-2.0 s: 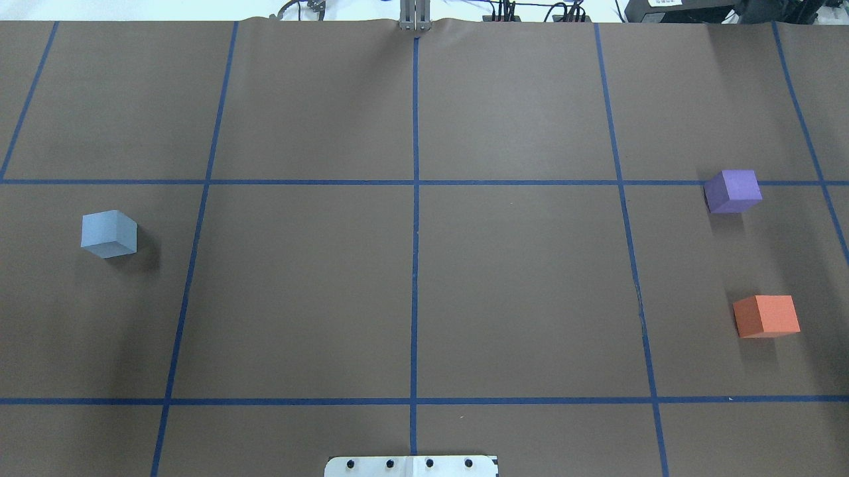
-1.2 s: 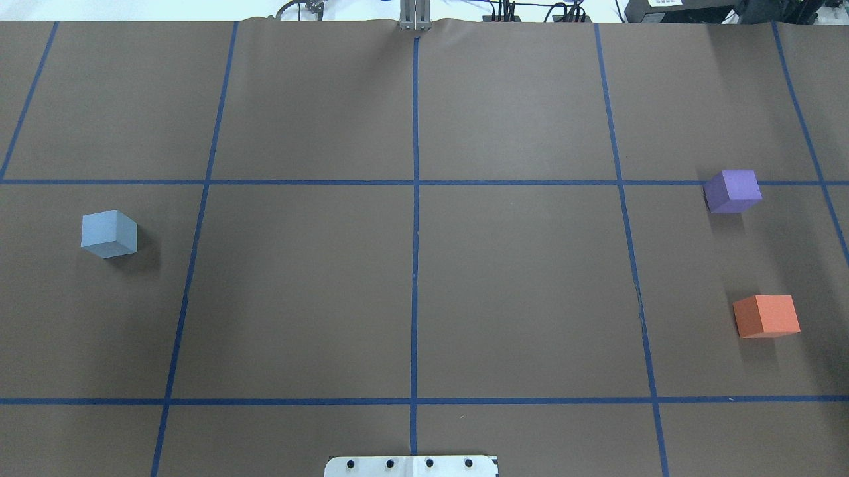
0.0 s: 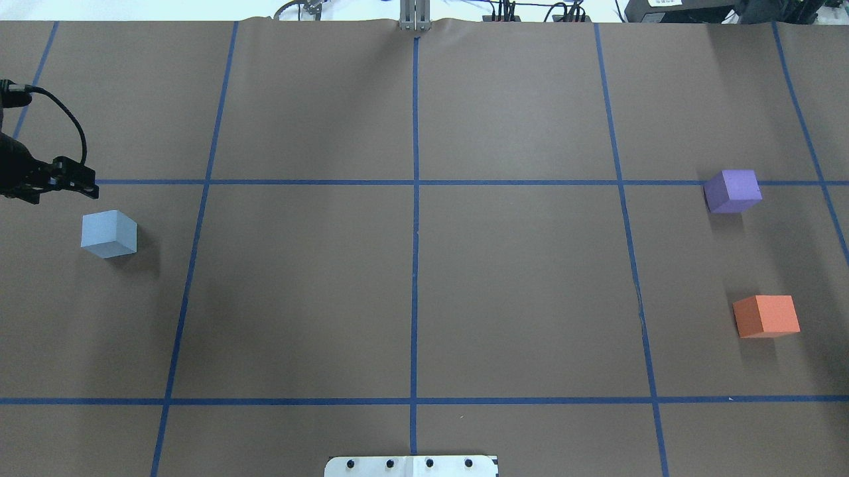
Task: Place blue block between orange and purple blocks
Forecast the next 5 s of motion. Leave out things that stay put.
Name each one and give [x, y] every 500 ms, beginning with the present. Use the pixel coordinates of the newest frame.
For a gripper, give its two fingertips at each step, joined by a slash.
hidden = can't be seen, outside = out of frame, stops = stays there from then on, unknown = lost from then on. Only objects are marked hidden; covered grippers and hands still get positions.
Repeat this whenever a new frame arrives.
light blue block: [109, 233] [109, 233] [107, 235] [110, 232] [155, 213] [302, 208] [399, 218] [410, 224] [420, 231] stops
robot's left gripper: [38, 198]/[94, 194] [63, 220]/[117, 218] [76, 233]/[125, 232] [93, 237]/[124, 236] [135, 204]/[169, 200] [293, 209]/[324, 203] [392, 215]/[420, 208] [407, 223]/[435, 219] [405, 223]/[434, 223] [398, 215]/[447, 215] [355, 191]/[407, 187]
robot's right gripper: outside outside outside outside outside outside outside [782, 19]/[848, 43] [717, 22]/[786, 50] [684, 23]/[754, 53] [620, 41]/[691, 69]

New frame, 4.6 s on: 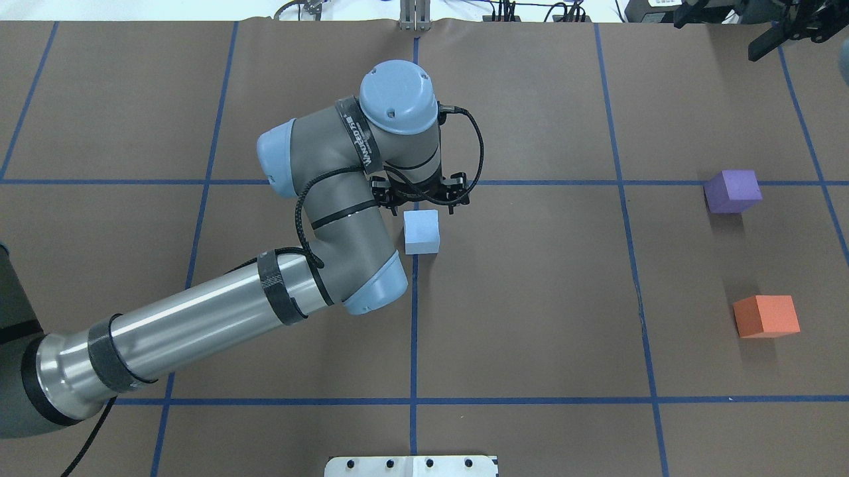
light blue block: [422, 232] [422, 232] [422, 232] [422, 232] [422, 232] [422, 232] [422, 232] [421, 228] [472, 213] [586, 205] [711, 208]
robot's left gripper: [396, 209]/[447, 207] [323, 186]/[374, 183] [198, 179]/[250, 178] [114, 172]/[168, 175] [72, 163]/[126, 170] [68, 163]/[122, 170] [67, 163]/[121, 170] [67, 164]/[121, 171] [66, 164]/[120, 171] [15, 154]/[69, 167] outside
robot's right gripper: [675, 25]/[745, 54] [580, 56]/[653, 82] [428, 128]/[496, 137] [392, 184]/[449, 183] [396, 206]/[447, 202] [403, 223]/[452, 217] [401, 235]/[448, 229] [408, 236]/[437, 234] [420, 214]/[454, 214] [569, 210]/[609, 207] [694, 219]/[730, 214]

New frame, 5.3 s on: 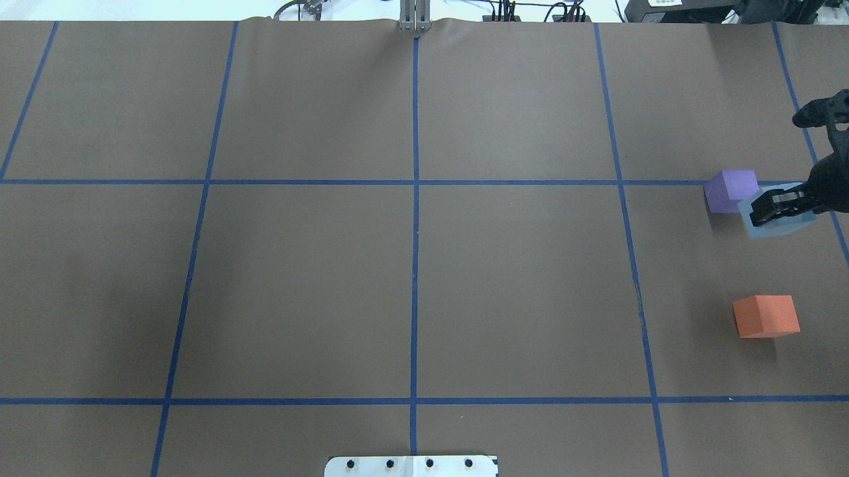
light blue block: [777, 211] [771, 221] [765, 232] [760, 242] [755, 247] [748, 252] stops
robot's right gripper: [755, 220]/[789, 215] [764, 217]/[797, 213] [750, 230]/[781, 226] [741, 248]/[772, 244] [737, 252]/[768, 249] [731, 257]/[761, 253] [732, 258]/[765, 255] [724, 249]/[774, 244] [812, 184]/outside outside outside

